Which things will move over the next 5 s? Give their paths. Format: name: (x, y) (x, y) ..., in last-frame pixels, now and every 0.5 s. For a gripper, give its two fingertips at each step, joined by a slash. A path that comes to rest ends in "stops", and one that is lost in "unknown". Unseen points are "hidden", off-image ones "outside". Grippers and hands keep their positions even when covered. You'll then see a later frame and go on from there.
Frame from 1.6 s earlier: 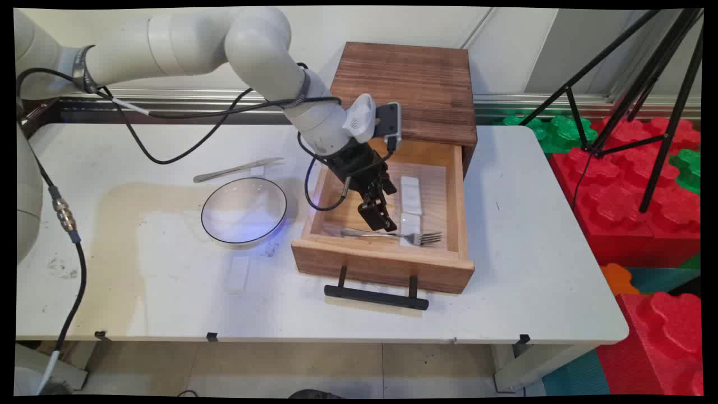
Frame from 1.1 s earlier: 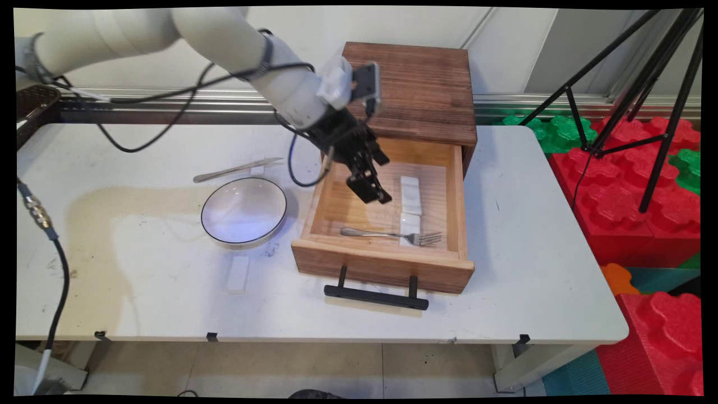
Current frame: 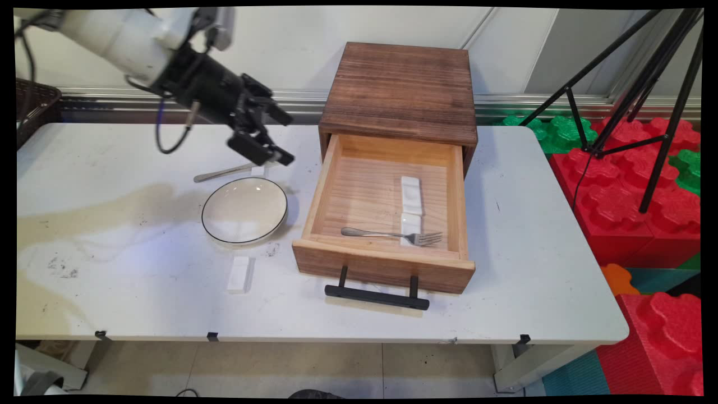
black robot gripper: (289, 160)/(288, 120) (262, 151)/(259, 112) (234, 141)/(230, 103) (234, 134)/(226, 98) (233, 143)/(224, 110) (231, 156)/(224, 124) (231, 167)/(226, 135) (233, 173)/(229, 141) (238, 176)/(234, 150) (240, 174)/(238, 160) (241, 165)/(240, 159)

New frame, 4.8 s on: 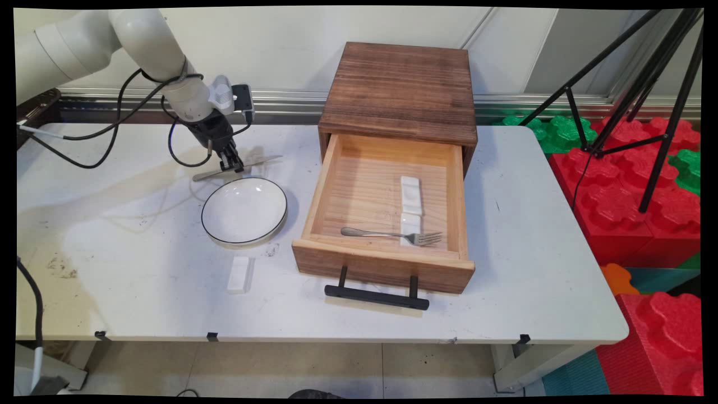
silver table knife: (237, 167) (238, 153) (238, 138) (245, 122) (280, 103) (327, 95) (358, 109) (385, 129) (393, 153) (389, 172) (383, 182)
black robot gripper: (240, 171)/(239, 165) (241, 156)/(241, 151) (243, 142)/(242, 136) (247, 126)/(247, 120) (282, 107)/(282, 101) (326, 100)/(327, 93) (357, 115)/(358, 108) (384, 135)/(385, 128) (391, 159)/(392, 152) (387, 178)/(388, 171) (382, 187)/(383, 181)

